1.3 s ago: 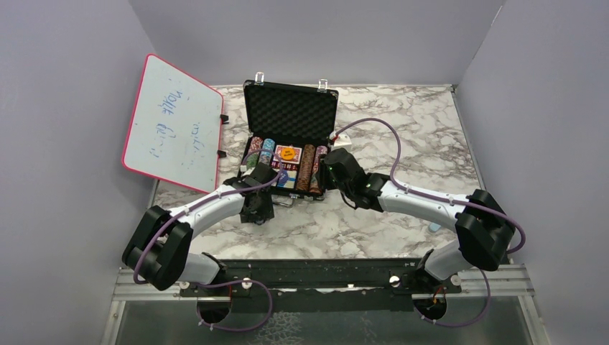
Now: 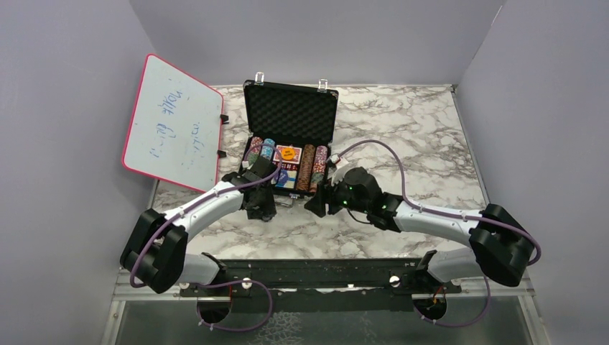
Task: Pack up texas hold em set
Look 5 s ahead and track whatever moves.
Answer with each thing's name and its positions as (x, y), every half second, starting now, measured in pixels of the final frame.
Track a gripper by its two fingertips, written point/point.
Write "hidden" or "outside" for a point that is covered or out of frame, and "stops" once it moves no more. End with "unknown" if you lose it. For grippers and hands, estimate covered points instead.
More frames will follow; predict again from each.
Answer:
robot's left gripper: (263, 217)/(273, 214) (281, 202)/(290, 197) (295, 191)/(302, 185) (298, 188)/(306, 181) (291, 186)/(304, 176) (230, 143)/(251, 132) (210, 142)/(232, 131) (211, 143)/(234, 133) (209, 144)/(232, 133) (208, 144)/(231, 133) (213, 151)/(237, 142)
robot's right gripper: (305, 205)/(316, 198) (293, 211)/(304, 204) (293, 195)/(305, 193) (299, 186)/(303, 186) (301, 183)/(301, 183) (272, 182)/(272, 182) (263, 185)/(263, 185) (261, 184)/(261, 183) (259, 181)/(260, 180) (260, 182)/(263, 178) (286, 137)/(304, 124)

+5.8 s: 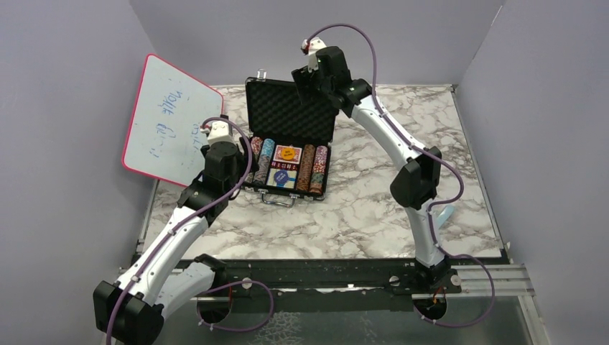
black poker set case: (288, 140) (287, 144) (284, 162) (284, 165) stops
robot's left gripper: (229, 158)/(252, 153) (226, 157)/(249, 152) (224, 156)/(248, 150) (242, 159)/(263, 153) (271, 178)/(283, 175) (271, 177)/(280, 175) (271, 177)/(280, 175) (253, 179)/(270, 175) (236, 196)/(244, 193) (236, 193)/(244, 190) (243, 191)/(246, 190)
robot's right gripper: (297, 94)/(318, 84) (300, 104)/(316, 95) (299, 148)/(312, 139) (313, 222)/(320, 214) (302, 204)/(306, 202) (303, 199)/(307, 198) (310, 204)/(310, 204) (304, 186)/(309, 184) stops

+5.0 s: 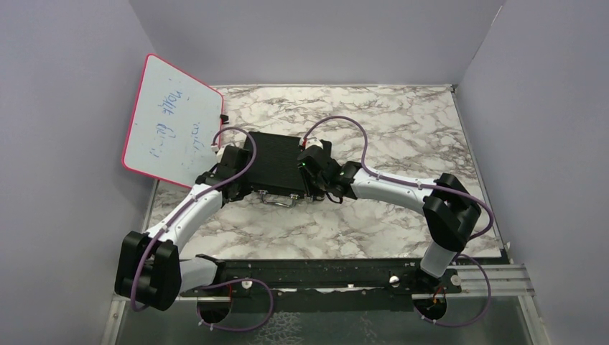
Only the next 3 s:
robot's left gripper: (242, 191)/(246, 190) (250, 195)/(252, 194) (251, 186)/(253, 186) (247, 201)/(248, 201) (248, 194)/(248, 194) (245, 188)/(246, 188) (212, 164)/(227, 158)
robot's right gripper: (306, 188)/(312, 186) (306, 188)/(312, 186) (308, 189)/(314, 187) (309, 190)/(315, 187) (309, 189)/(315, 187) (310, 190)/(316, 187) (338, 169)/(360, 163)

